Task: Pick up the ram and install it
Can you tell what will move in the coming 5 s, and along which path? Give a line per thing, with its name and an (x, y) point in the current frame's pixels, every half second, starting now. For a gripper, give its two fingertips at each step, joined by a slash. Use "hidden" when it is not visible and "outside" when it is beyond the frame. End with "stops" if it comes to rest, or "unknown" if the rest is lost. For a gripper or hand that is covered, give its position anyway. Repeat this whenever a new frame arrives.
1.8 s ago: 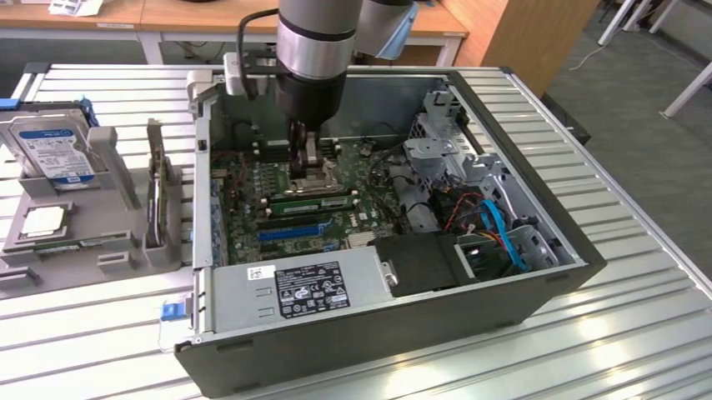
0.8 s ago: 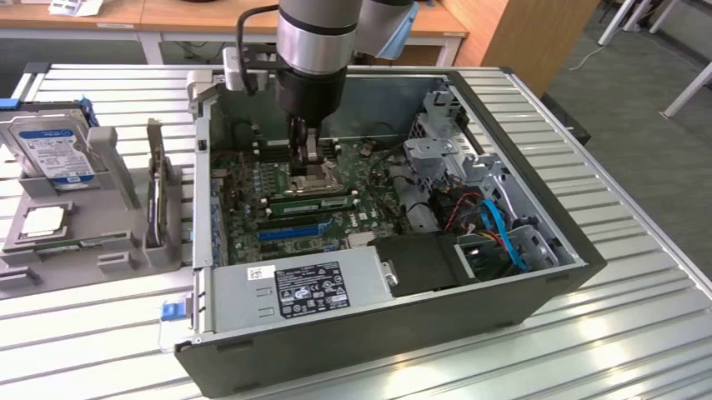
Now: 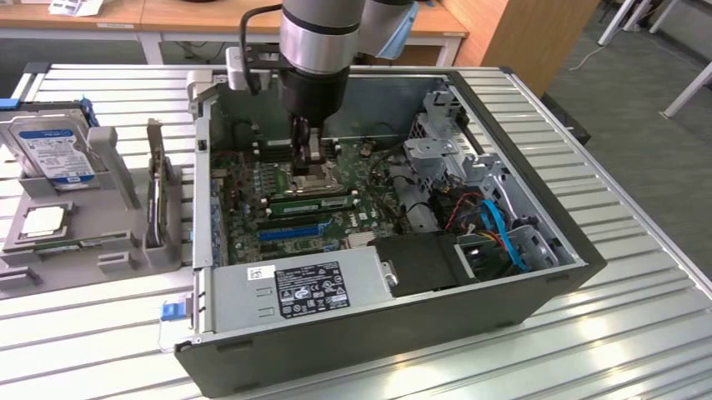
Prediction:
black robot gripper: (300, 174)/(300, 171) (309, 174)/(309, 170) (317, 173)/(317, 169) (322, 172)/(322, 168) (324, 170)/(324, 167) (326, 169)/(326, 166) (328, 168)/(328, 164) (329, 164)/(329, 160) (330, 160)/(330, 156) stops

